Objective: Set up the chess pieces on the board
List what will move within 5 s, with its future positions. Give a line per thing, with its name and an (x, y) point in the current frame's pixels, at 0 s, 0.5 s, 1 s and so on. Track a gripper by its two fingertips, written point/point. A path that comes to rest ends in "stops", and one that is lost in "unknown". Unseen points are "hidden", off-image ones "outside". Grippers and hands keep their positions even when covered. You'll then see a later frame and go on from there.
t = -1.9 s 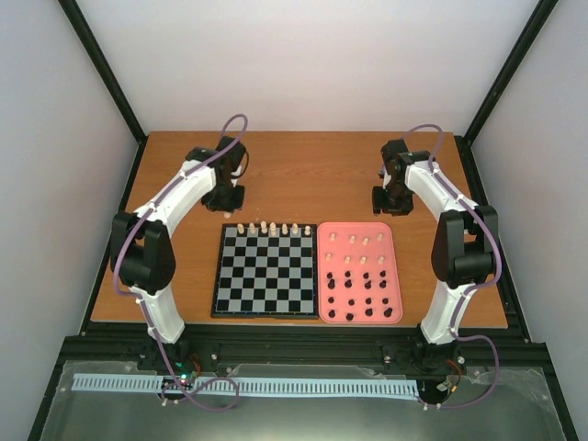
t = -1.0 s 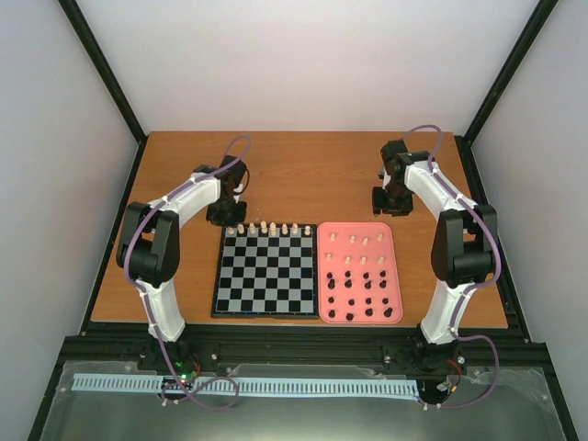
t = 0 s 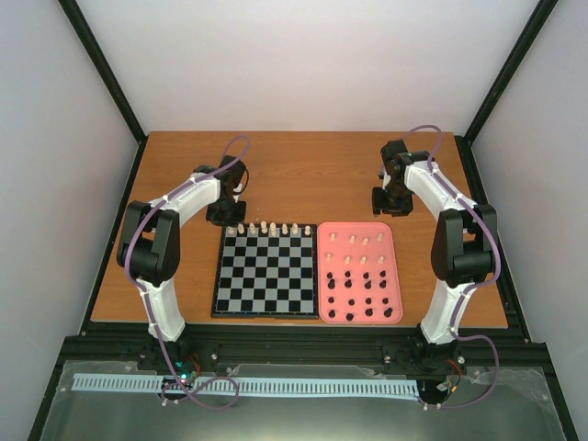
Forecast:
white pawn: (379, 237) (379, 237) (379, 237) (379, 237) (380, 237) (382, 236) (366, 237) (340, 239) (315, 240) (308, 241) (308, 241)
robot's left gripper: (228, 225)/(233, 226) (221, 224)/(236, 226) (216, 201)/(236, 203) (220, 189)/(241, 191) (231, 190)/(251, 193) (232, 193)/(253, 196) (227, 198)/(247, 200) (202, 194)/(224, 193) stops
robot's right gripper: (376, 215)/(391, 216) (373, 217)/(395, 217) (376, 228)/(399, 229) (376, 233)/(394, 234) (376, 239)/(388, 239) (380, 236)/(383, 236) (352, 217)/(354, 217) (312, 237)/(314, 237) (305, 239)/(308, 239) stops

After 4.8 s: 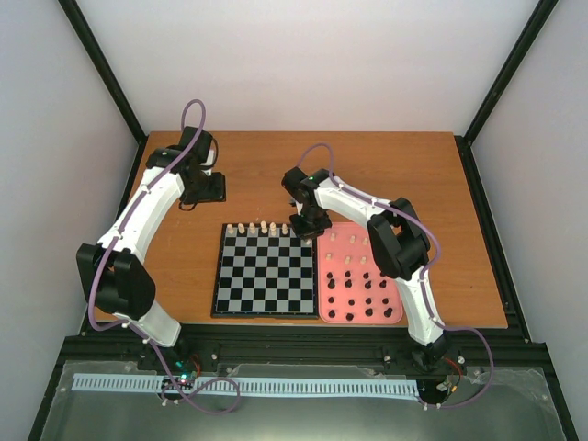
robot's left gripper: (202, 197)/(223, 196) (203, 197)/(224, 196) (269, 189)/(290, 194) (322, 223)/(335, 230) (330, 236)/(341, 243) (333, 234)/(343, 240) (330, 231)/(341, 237) (331, 238)/(335, 241) (331, 236)/(334, 238) (323, 204)/(326, 206) (248, 215)/(252, 216)
robot's right gripper: (305, 240)/(309, 239) (300, 237)/(313, 233) (343, 210)/(359, 209) (366, 226)/(382, 226) (370, 232)/(385, 232) (369, 233)/(384, 233) (368, 238)/(383, 237) (369, 238)/(384, 238) (373, 236)/(389, 236) (373, 254)/(387, 254) (375, 262)/(387, 262)

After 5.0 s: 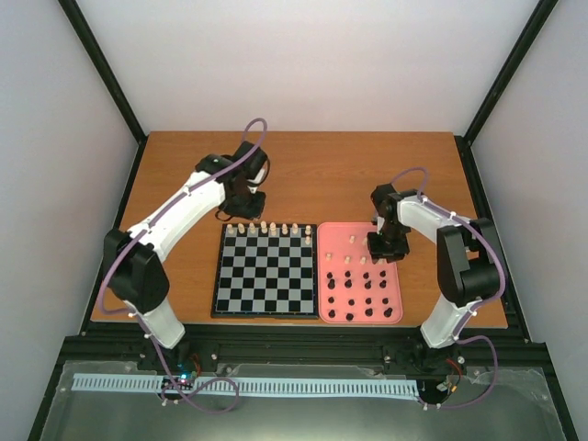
robot's left gripper: (249, 214)/(253, 215) (238, 231)/(242, 231) (230, 242)/(234, 242) (227, 243)/(231, 243) (223, 242)/(227, 241) (227, 242)/(230, 242) (228, 240)/(232, 240) (223, 244)/(233, 243) (218, 235)/(230, 234) stops
robot's right gripper: (375, 262)/(387, 262) (381, 261)/(384, 261) (375, 242)/(378, 241) (338, 228)/(341, 228) (323, 225)/(325, 224) (320, 225)/(322, 224) (318, 226)/(320, 226) (308, 227)/(310, 226) (292, 234)/(294, 233) (293, 242)/(295, 241) (295, 243)/(297, 242)

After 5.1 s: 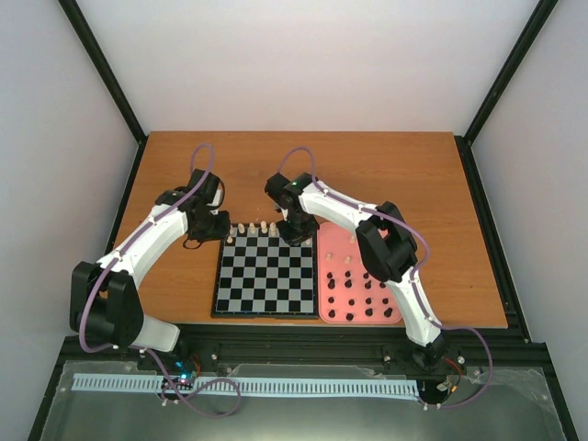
white pawn: hidden hidden hidden (363, 260) (363, 260) (363, 260) (363, 260) (365, 258) (370, 247) (376, 237) (378, 234)
robot's left gripper: (216, 235)/(227, 234) (216, 235)/(227, 234) (216, 235)/(227, 234) (214, 236)/(227, 235) (226, 200)/(250, 201) (302, 224)/(322, 233) (310, 239)/(328, 249) (314, 240)/(329, 248) (319, 242)/(335, 251) (323, 255)/(337, 264) (323, 253)/(333, 260)
robot's right gripper: (296, 243)/(298, 243) (295, 243)/(299, 242) (292, 245)/(299, 242) (290, 228)/(299, 224) (352, 220)/(363, 219) (364, 246)/(374, 245) (361, 259)/(372, 258) (363, 259)/(369, 259) (366, 251)/(368, 251) (376, 236)/(378, 236) (376, 232)/(379, 232)

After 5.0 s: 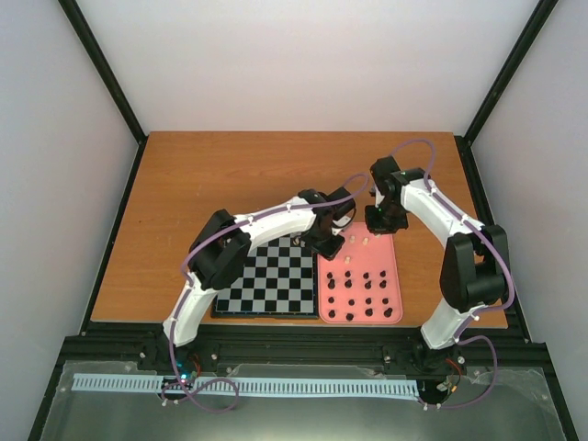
white pawn: (378, 234) (378, 234) (378, 233) (350, 233) (317, 234) (286, 234) (285, 237) stops
robot's left gripper: (323, 253)/(333, 259) (325, 256)/(329, 259) (326, 255)/(328, 257) (279, 219)/(282, 220) (248, 241)/(251, 241) (237, 243)/(240, 243) (237, 242)/(240, 242) (233, 243)/(236, 243) (230, 243)/(232, 243) stops
robot's right gripper: (376, 233)/(379, 233) (377, 231)/(379, 231) (377, 232)/(379, 232) (354, 220)/(356, 220) (308, 219)/(311, 218) (284, 234)/(285, 233) (283, 239)/(285, 238) stops

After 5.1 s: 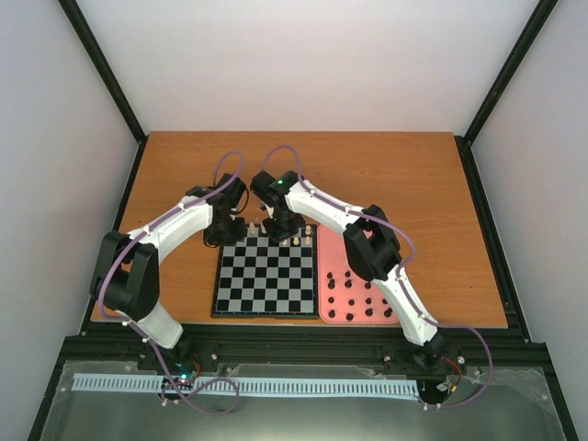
robot's left gripper: (229, 242)/(231, 242) (229, 242)/(231, 242) (234, 239)/(236, 239) (241, 236)/(244, 236) (240, 238)/(242, 238) (240, 238)/(242, 238) (237, 242)/(240, 242) (237, 242)/(241, 242) (235, 239)/(242, 240) (233, 227)/(248, 228) (272, 219)/(288, 224)
robot's right gripper: (282, 240)/(284, 239) (279, 241)/(286, 238) (284, 221)/(294, 217) (333, 223)/(344, 221) (340, 226)/(351, 224) (341, 227)/(352, 225) (340, 230)/(350, 228) (340, 229)/(350, 228) (339, 228)/(349, 227) (341, 234)/(355, 232) (364, 241)/(379, 240)

